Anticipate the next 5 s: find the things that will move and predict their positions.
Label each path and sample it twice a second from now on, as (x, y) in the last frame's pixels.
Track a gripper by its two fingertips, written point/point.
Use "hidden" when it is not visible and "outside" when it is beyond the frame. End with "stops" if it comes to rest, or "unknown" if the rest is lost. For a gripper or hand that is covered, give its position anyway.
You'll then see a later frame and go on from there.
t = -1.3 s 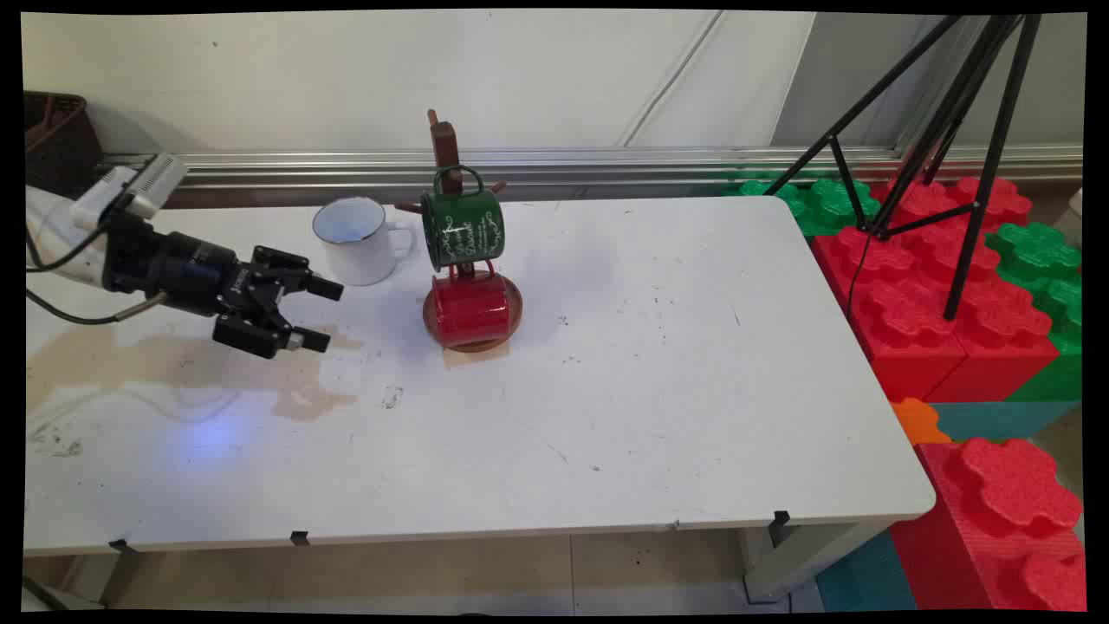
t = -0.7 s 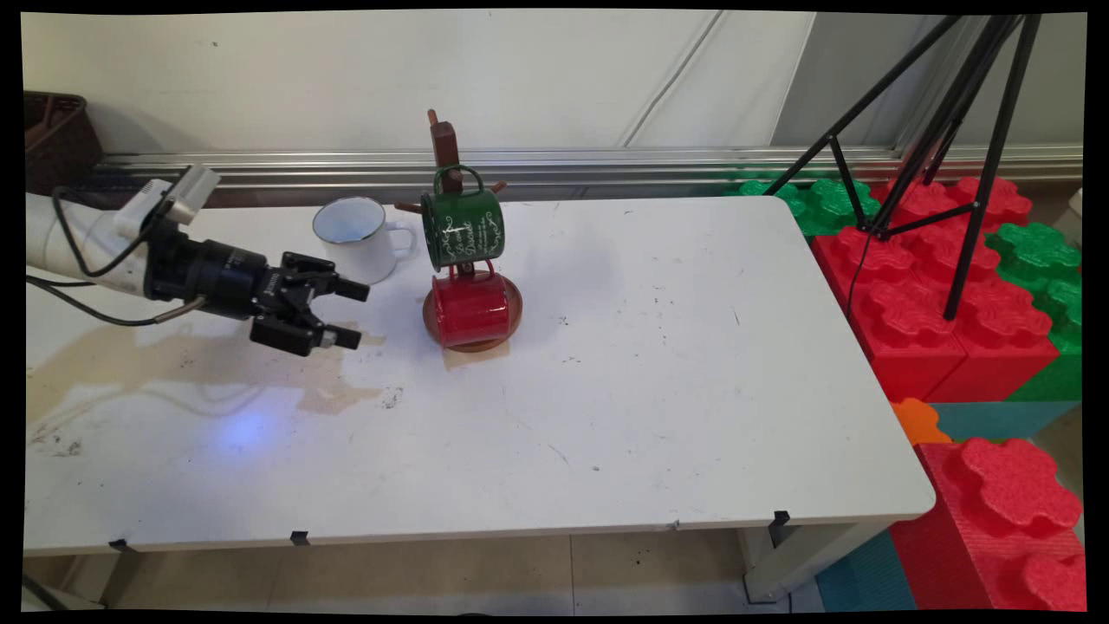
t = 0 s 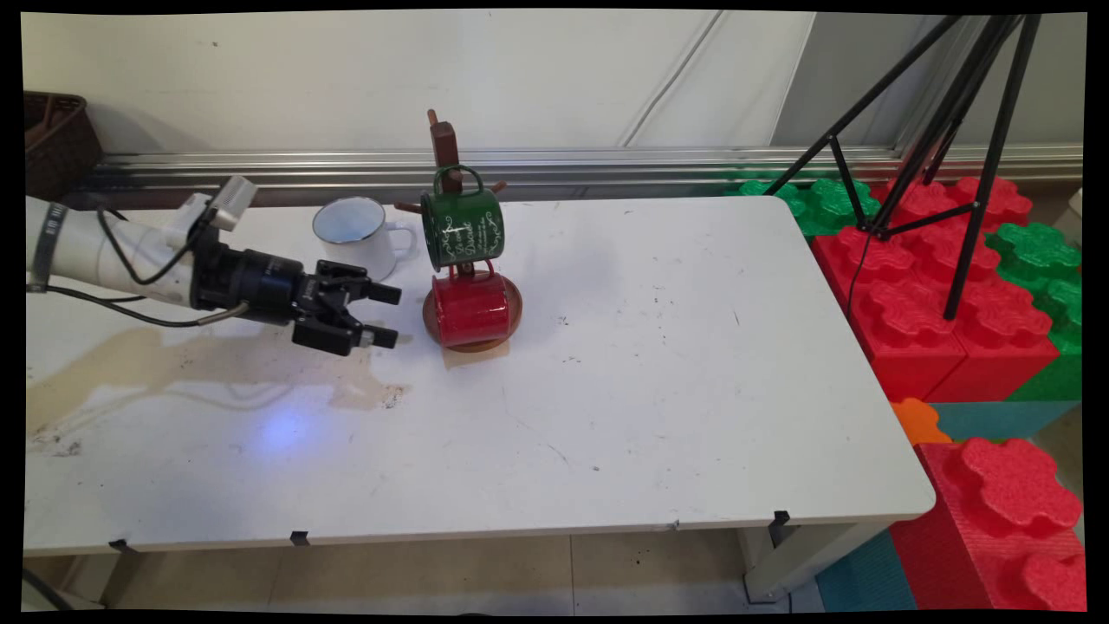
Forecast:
red mug: (471, 307) (471, 307) (471, 307) (471, 307) (471, 307) (472, 307) (472, 306) (466, 310) (455, 323) (444, 337) (413, 340)
black robot gripper: (397, 340)/(400, 296) (418, 341)/(419, 300) (439, 341)/(437, 303) (452, 338)/(448, 303) (463, 336)/(457, 307) (471, 328)/(466, 316) (470, 327)/(465, 317) (463, 331)/(459, 321) (450, 347)/(447, 336) (436, 363)/(435, 352) (403, 368)/(404, 356)

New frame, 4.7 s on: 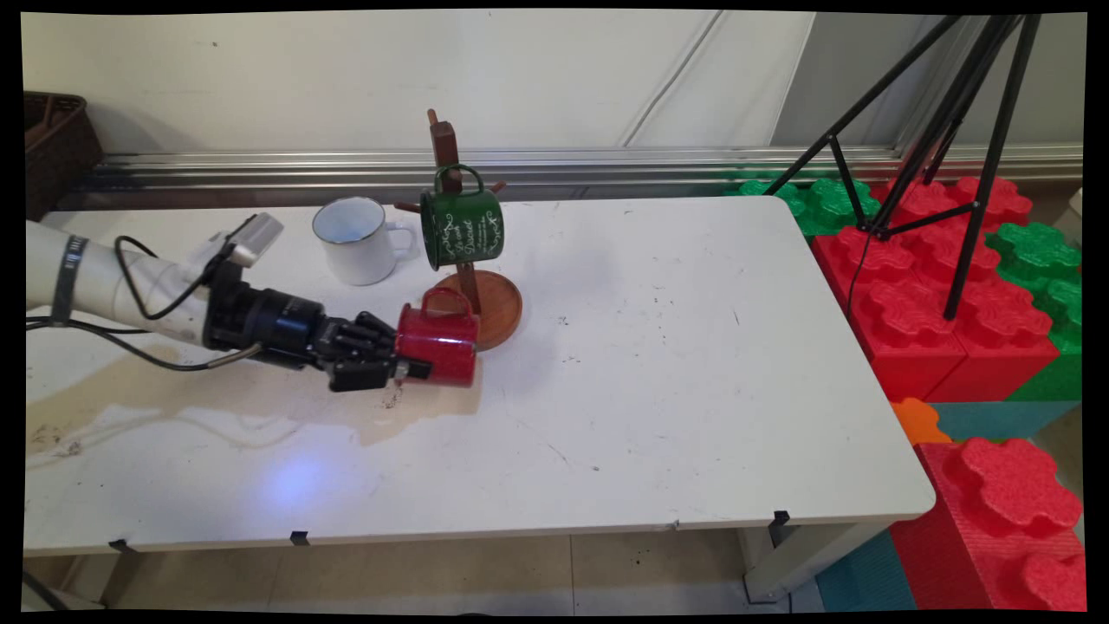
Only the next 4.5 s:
red mug: (438, 343) (391, 337) (345, 330) (301, 324) (264, 328) (245, 336) (238, 345) (236, 352) (236, 354) (243, 369)
black robot gripper: (430, 371)/(430, 359) (380, 366)/(381, 354) (330, 361)/(332, 349) (283, 358)/(286, 346) (243, 362)/(247, 351) (222, 370)/(227, 361) (213, 378)/(218, 369) (210, 383)/(215, 374) (211, 383)/(216, 374) (199, 397)/(225, 350)

